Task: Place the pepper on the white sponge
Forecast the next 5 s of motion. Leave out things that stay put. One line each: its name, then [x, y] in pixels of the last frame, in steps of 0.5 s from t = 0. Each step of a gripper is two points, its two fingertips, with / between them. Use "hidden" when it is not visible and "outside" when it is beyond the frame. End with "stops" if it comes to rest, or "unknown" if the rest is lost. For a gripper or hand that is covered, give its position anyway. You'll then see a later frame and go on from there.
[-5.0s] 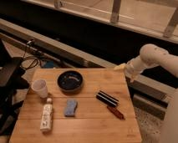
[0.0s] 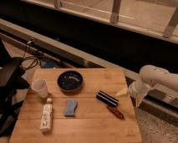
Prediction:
dark red pepper: [116, 112] [116, 112] [116, 112] [116, 112] [116, 112] [116, 112] [116, 113] [116, 114] [116, 115] [117, 116] [117, 117]
robot's right gripper: [117, 98]/[136, 105] [115, 99]/[133, 105] [113, 100]/[132, 106] [112, 101]/[131, 106] [108, 102]/[128, 105] [108, 105]/[127, 107] [108, 105]/[127, 107] [108, 106]/[127, 108] [109, 109]/[127, 112] [110, 113]/[125, 115] [114, 112]/[120, 113]

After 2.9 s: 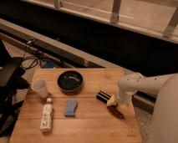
dark red pepper: [116, 112] [116, 113] [116, 115] [117, 116] [117, 117] [113, 116] [109, 115] [104, 113] [99, 112] [94, 111] [90, 109]
robot's right gripper: [109, 105]/[128, 107] [108, 106]/[127, 108] [109, 108]/[127, 110] [109, 113]/[126, 115] [114, 112]/[121, 113] [113, 108]/[116, 108] [104, 99]/[107, 99] [94, 95]/[97, 95] [86, 95]/[88, 94] [76, 97]/[78, 96] [71, 98]/[73, 97]

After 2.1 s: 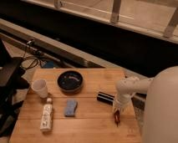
dark red pepper: [117, 117] [112, 116] [108, 114] [103, 113] [98, 112] [93, 110] [89, 109] [84, 108] [79, 107] [74, 105] [70, 104]
robot's right gripper: [114, 112]/[120, 113] [112, 106]/[114, 106] [102, 99]/[105, 98] [92, 95]/[94, 94] [84, 95]/[86, 94] [75, 97]/[77, 96] [71, 98]/[73, 97] [69, 100]/[72, 99] [68, 101]/[70, 100] stops

